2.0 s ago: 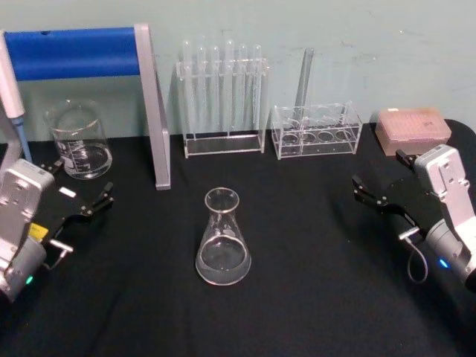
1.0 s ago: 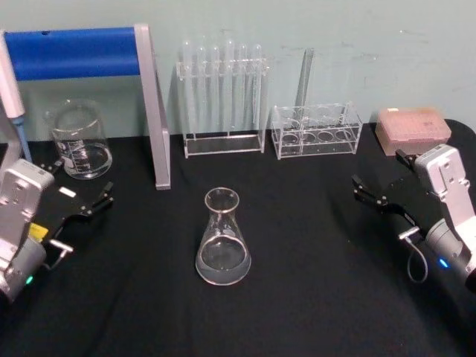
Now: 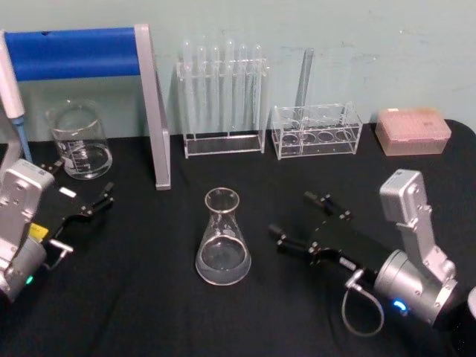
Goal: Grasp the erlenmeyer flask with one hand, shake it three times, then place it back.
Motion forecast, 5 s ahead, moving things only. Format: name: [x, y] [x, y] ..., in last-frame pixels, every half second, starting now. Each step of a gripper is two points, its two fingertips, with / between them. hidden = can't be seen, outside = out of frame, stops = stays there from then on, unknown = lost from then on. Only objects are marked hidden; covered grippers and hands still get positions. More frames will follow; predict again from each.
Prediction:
glass erlenmeyer flask: [223, 240] [223, 240] [223, 240] [223, 240] [223, 240] [223, 240] [223, 240] [223, 240] [224, 235] [224, 216] [227, 201]
robot's right gripper: [274, 226]/[308, 195] [239, 249]/[270, 213] [224, 245]/[254, 209] [211, 231]/[242, 195] [202, 217]/[233, 184] [198, 220]/[228, 186] [198, 220]/[228, 187] [204, 212]/[221, 192] [207, 209]/[221, 193] [205, 179]/[220, 163] [211, 166]/[226, 150]

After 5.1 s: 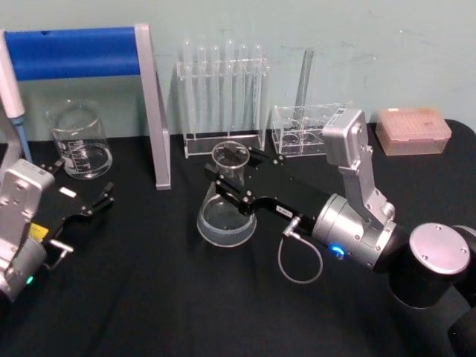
glass erlenmeyer flask: [228, 199] [227, 199] [227, 200] [212, 216] [186, 243] [186, 243] [192, 236] [257, 182] [293, 159] [268, 184] [212, 231]
robot's right gripper: [211, 166]/[227, 150] [211, 165]/[227, 149] [210, 166]/[226, 150] [205, 173]/[220, 156] [168, 206]/[183, 186] [136, 254]/[149, 229] [167, 209]/[181, 189] [244, 144]/[262, 131] [295, 120]/[314, 110] [255, 138]/[272, 126] [179, 198]/[195, 180]

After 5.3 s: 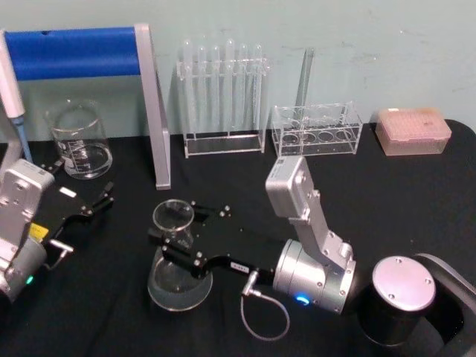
glass erlenmeyer flask: [178, 260] [216, 221] [253, 182] [311, 152] [287, 164] [234, 213] [181, 263] [193, 245] [232, 215] [270, 186] [308, 156]
robot's right gripper: [154, 228]/[169, 207] [166, 214]/[181, 195] [239, 147]/[257, 135] [301, 117]/[319, 108] [279, 128]/[297, 118] [204, 177]/[220, 161] [157, 233]/[171, 211] [170, 216]/[185, 196] [232, 156]/[249, 142] [299, 121]/[318, 111] [300, 121]/[319, 112]

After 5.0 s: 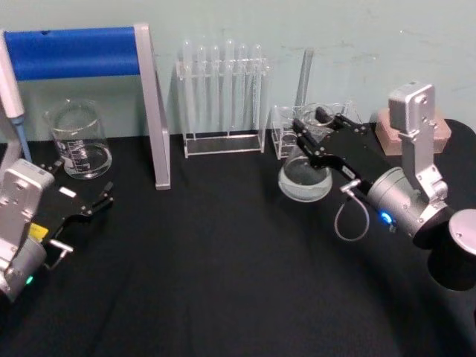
glass erlenmeyer flask: [308, 156] [270, 175] [245, 190] [239, 200] [234, 215] [232, 226] [232, 231] [233, 234] stops
robot's right gripper: [300, 121]/[319, 112] [253, 141]/[271, 129] [231, 155]/[248, 141] [225, 168]/[241, 154] [219, 183]/[234, 169] [217, 196]/[232, 182] [216, 202]/[231, 188] [217, 203]/[232, 189] [218, 204]/[233, 190] [214, 206]/[235, 187] [208, 213]/[242, 182]

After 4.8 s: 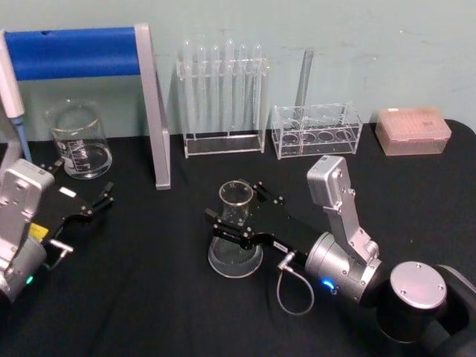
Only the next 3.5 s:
robot's right gripper: [210, 210]/[239, 184] [208, 213]/[242, 182] [222, 227]/[254, 193] [255, 236]/[287, 203] [293, 186]/[332, 162] [300, 169]/[342, 151] [296, 181]/[338, 162] [296, 182]/[337, 163]

